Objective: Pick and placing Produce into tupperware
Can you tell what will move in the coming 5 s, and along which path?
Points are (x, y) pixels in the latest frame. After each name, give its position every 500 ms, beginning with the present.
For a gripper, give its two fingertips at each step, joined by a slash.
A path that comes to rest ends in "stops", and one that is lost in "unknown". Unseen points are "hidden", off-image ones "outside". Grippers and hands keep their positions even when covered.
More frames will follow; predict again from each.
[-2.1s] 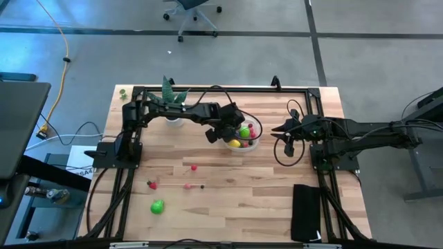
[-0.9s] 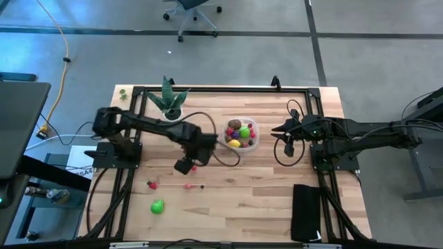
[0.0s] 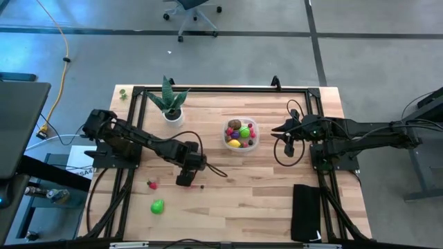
robot's left gripper: (194, 163)/(192, 172) (194, 163)/(193, 173) (194, 162)/(193, 172) (194, 165)/(193, 171) (194, 166)/(193, 170) (203, 157)/(202, 162) (228, 130)/(226, 135) (236, 134)/(233, 138) (236, 135)/(233, 139) (233, 133)/(228, 139) (210, 151)/(204, 157)

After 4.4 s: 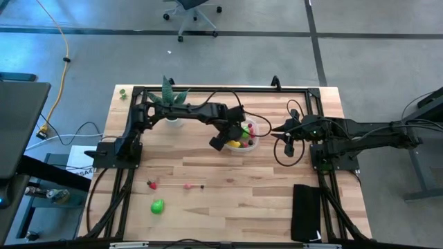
robot's left gripper: (234, 134)/(229, 140) (214, 146)/(208, 151) (192, 171)/(187, 177) (189, 181)/(183, 187) (191, 183)/(182, 191) (191, 185)/(183, 192) (191, 186)/(184, 191) (190, 186)/(185, 190) (190, 186)/(186, 189) (191, 186)/(186, 189) (202, 175)/(198, 179)

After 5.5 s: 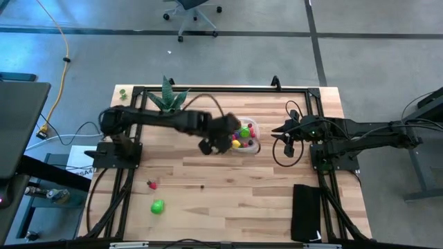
robot's left gripper: (231, 136)/(226, 140) (243, 131)/(239, 135) (241, 133)/(238, 137) (240, 135)/(236, 139) (236, 132)/(229, 139) (207, 160)/(199, 166) (204, 179)/(195, 185) (207, 184)/(198, 189) (205, 187)/(198, 190) stops

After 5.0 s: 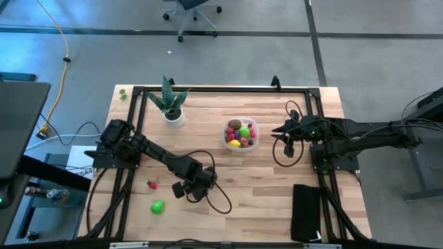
robot's left gripper: (202, 187)/(195, 191) (203, 189)/(197, 192) (201, 189)/(197, 191) (201, 189)/(197, 191) (201, 189)/(198, 190) (201, 189)/(198, 190) (201, 188)/(198, 190) (204, 185)/(201, 186) (219, 169)/(217, 171) (230, 184)/(226, 187) (234, 195)/(230, 199)

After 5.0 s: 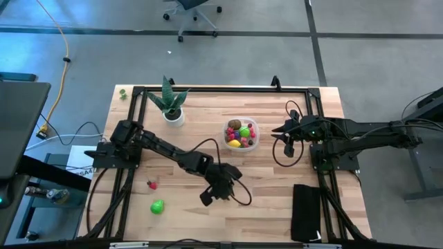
robot's left gripper: (234, 195)/(230, 199) (232, 196)/(228, 200) (233, 195)/(227, 202) (231, 198)/(225, 203) (230, 198)/(226, 202) (231, 197)/(227, 202) (230, 197)/(226, 202) (227, 200)/(225, 202) (227, 200)/(225, 202) (234, 179)/(233, 182) (242, 138)/(241, 141)

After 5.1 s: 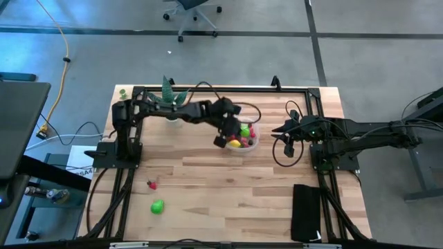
robot's left gripper: (241, 133)/(240, 136) (237, 135)/(236, 137) (238, 134)/(236, 138) (229, 141)/(224, 147) (196, 159)/(194, 163) (170, 174)/(167, 178) (154, 180)/(151, 183) (152, 183)/(149, 187) stops

